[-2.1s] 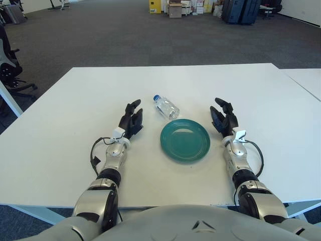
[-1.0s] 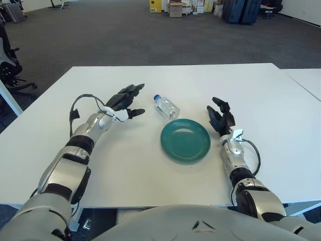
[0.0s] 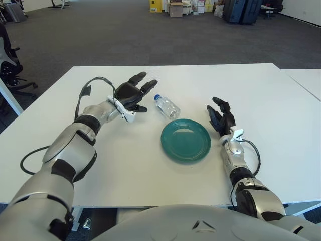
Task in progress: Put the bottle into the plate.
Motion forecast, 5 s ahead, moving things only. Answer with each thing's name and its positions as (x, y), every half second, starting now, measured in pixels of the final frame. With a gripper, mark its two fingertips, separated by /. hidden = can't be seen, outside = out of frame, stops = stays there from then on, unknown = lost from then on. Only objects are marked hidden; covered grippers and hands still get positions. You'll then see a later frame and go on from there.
clear plastic bottle with blue cap: (167, 107) (167, 107) (167, 107) (167, 107) (167, 107) (167, 107) (167, 107) (166, 107) (164, 107) (162, 107) (158, 107)
left gripper: (147, 110)/(157, 81) (149, 111)/(162, 84) (157, 111)/(172, 85) (161, 114)/(176, 90) (165, 117)/(180, 94) (166, 120)/(182, 98) (166, 123)/(181, 103) (165, 124)/(180, 104) (164, 124)/(178, 104) (163, 124)/(176, 103) (159, 123)/(172, 102)
right gripper: (208, 106)/(213, 98) (208, 106)/(214, 98) (209, 106)/(214, 98) (209, 106)/(214, 98) (209, 107)/(215, 99) (209, 107)/(214, 99) (208, 108)/(214, 100) (209, 109)/(214, 101) (209, 110)/(215, 102) stops

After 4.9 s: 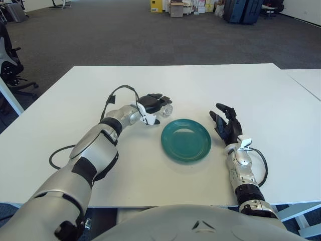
clear plastic bottle with blue cap: (158, 107) (156, 107) (149, 108) (144, 111) (142, 112) (142, 112) (142, 113) (149, 110) (157, 106) (165, 105) (182, 123)
left gripper: (160, 123)/(172, 102) (158, 123)/(170, 101) (150, 119)/(164, 103) (144, 121)/(160, 106) (142, 121)/(159, 107) (142, 121)/(160, 108) (141, 122)/(160, 110) (147, 118)/(166, 110) (152, 115)/(173, 109) (158, 115)/(180, 110) (172, 132)/(198, 128)

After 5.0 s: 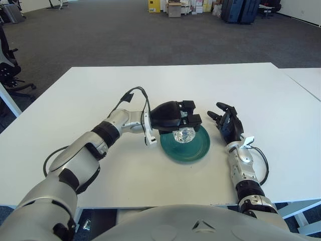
clear plastic bottle with blue cap: (182, 123) (187, 125) (189, 126) (189, 128) (185, 129) (184, 132) (183, 133) (183, 134) (183, 135) (183, 136) (183, 140)
left gripper: (172, 132)/(198, 128) (176, 134)/(202, 132) (178, 135)/(204, 133) (178, 137)/(204, 135) (174, 137)/(200, 135) (174, 140)/(198, 138) (173, 141)/(198, 139) (173, 142)/(198, 139) (174, 144)/(198, 141) (174, 144)/(198, 142) (176, 153)/(199, 144)

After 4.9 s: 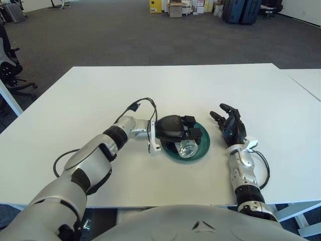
left gripper: (176, 151)/(199, 143) (177, 159)/(199, 148) (175, 159)/(203, 148) (176, 155)/(204, 143) (175, 148)/(202, 135) (167, 126)/(185, 111) (159, 105)/(169, 87) (150, 88)/(152, 72) (144, 107)/(144, 94) (142, 114)/(142, 100) (141, 115)/(141, 101)

